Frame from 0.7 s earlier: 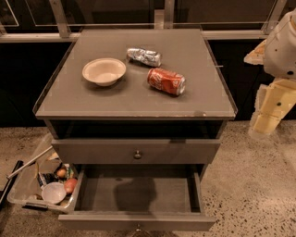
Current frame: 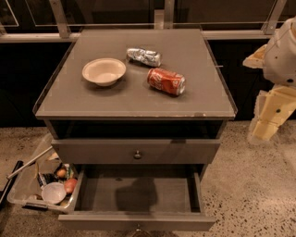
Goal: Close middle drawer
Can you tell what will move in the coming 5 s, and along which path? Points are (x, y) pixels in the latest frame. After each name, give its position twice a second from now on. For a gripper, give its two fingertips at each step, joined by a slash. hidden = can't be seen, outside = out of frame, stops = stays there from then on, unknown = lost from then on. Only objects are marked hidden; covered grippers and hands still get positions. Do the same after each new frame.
robot gripper: (243, 63)/(255, 142) (233, 89)/(245, 162) (223, 115)/(235, 181) (219, 148)/(223, 176) (219, 156)/(220, 169) (212, 165)/(213, 174) (194, 186)/(195, 193) (190, 196)/(190, 202) (188, 201)/(188, 206) (181, 211)/(180, 216) (175, 220)/(175, 225)

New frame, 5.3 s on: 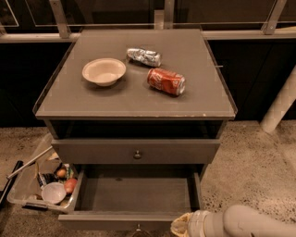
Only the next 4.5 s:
gray drawer with metal knob: (137, 196) (137, 196) (137, 196) (137, 195) (137, 194) (137, 194) (138, 186) (138, 177) (139, 172) (139, 168)
robot gripper: (172, 225)/(171, 230) (169, 228)/(169, 233) (166, 231)/(166, 235) (166, 228)/(166, 232) (166, 224)/(166, 229) (166, 223)/(166, 233) (168, 208)/(165, 235) (169, 194)/(164, 226) (166, 188)/(166, 192) (168, 181)/(167, 186)

